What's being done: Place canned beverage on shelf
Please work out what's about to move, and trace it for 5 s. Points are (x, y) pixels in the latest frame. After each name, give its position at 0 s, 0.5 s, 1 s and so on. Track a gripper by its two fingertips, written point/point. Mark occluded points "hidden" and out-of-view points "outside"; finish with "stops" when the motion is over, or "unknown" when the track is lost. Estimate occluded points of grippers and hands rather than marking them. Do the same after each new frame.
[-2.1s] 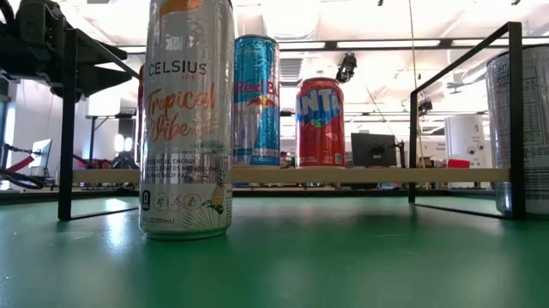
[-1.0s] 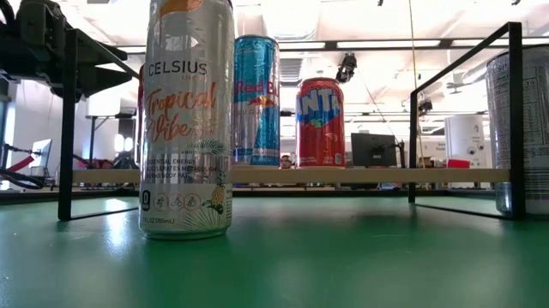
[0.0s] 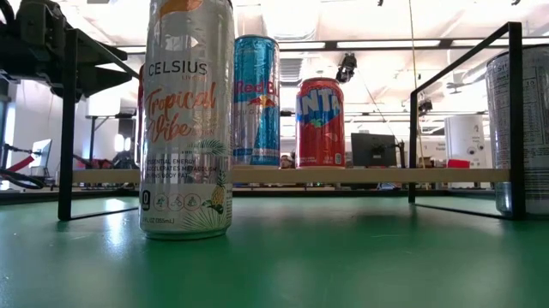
red Fanta can: hidden hidden (547, 127) (513, 123) (466, 126) (438, 137) (444, 138) stops
right gripper: outside outside (530, 74)/(547, 73) (445, 83)/(526, 76) (397, 89)/(474, 81) (382, 81)/(468, 75) (439, 9)/(517, 25) outside (527, 56)/(547, 43) (520, 66)/(547, 52) (509, 81)/(547, 66)

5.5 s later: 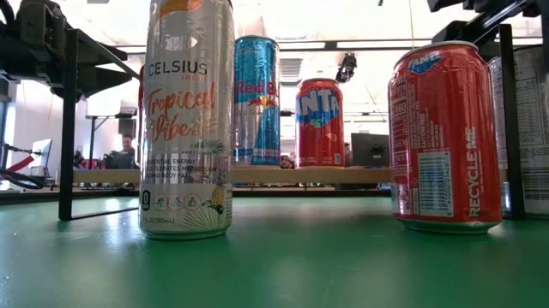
slim white Celsius can: (526, 131) (535, 127) (545, 123) hidden hidden hidden hidden hidden hidden hidden hidden
right gripper: (498, 96)/(547, 81) (516, 82)/(547, 76) (535, 67)/(547, 71) outside outside outside outside outside outside outside outside

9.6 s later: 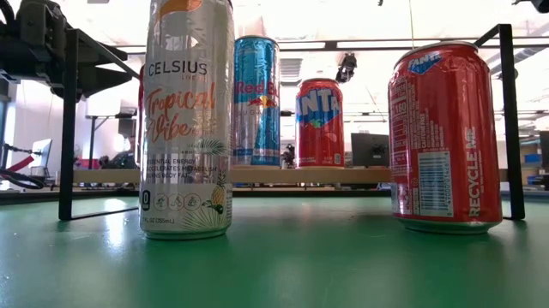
red Fanta can: (444, 138) (444, 138) (436, 138) (403, 141) stops
slim white Celsius can: hidden hidden hidden (482, 1) (425, 28) (398, 58) (393, 81) (389, 102) (390, 111) hidden hidden
right gripper: outside outside outside outside (394, 21)/(425, 24) (389, 34)/(419, 37) (381, 56)/(410, 59) (373, 76)/(404, 79) (369, 87)/(408, 89) (365, 87)/(414, 89) (365, 84)/(415, 86)

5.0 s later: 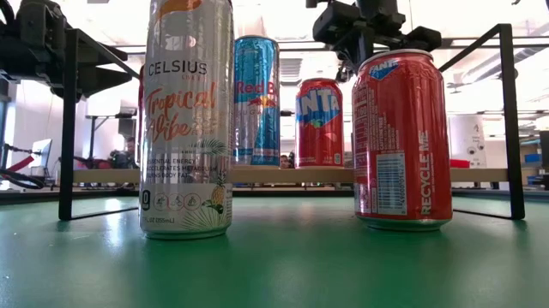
red Fanta can: (401, 141) (401, 141) (401, 141) (401, 141) (401, 141) (401, 141) (401, 141) (401, 141) (401, 141) (388, 109) (374, 77)
right gripper: (365, 84)/(415, 86) (371, 86)/(419, 88) (371, 88)/(421, 91) (403, 69)/(439, 64) (435, 49)/(457, 38) (453, 43)/(475, 23) (420, 89)/(490, 52) (386, 92)/(436, 55) (377, 111)/(435, 100) (360, 78)/(423, 77) (343, 44)/(411, 54)

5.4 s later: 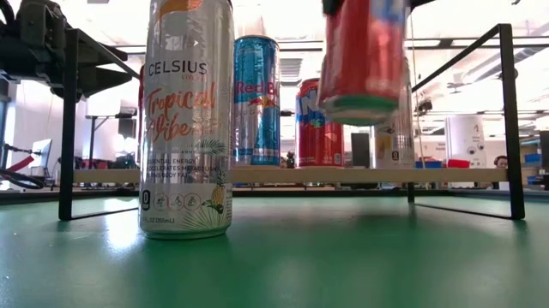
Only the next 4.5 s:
red Fanta can: (364, 51) (347, 77) (338, 99) (335, 108) stops
right gripper: (329, 17)/(401, 36) (314, 56)/(382, 68) (305, 85)/(370, 90) (303, 95)/(367, 97) (301, 95)/(368, 99) (298, 92)/(371, 102) (322, 0)/(396, 36) (360, 0)/(418, 8) (360, 0)/(405, 26) (360, 0)/(391, 44)

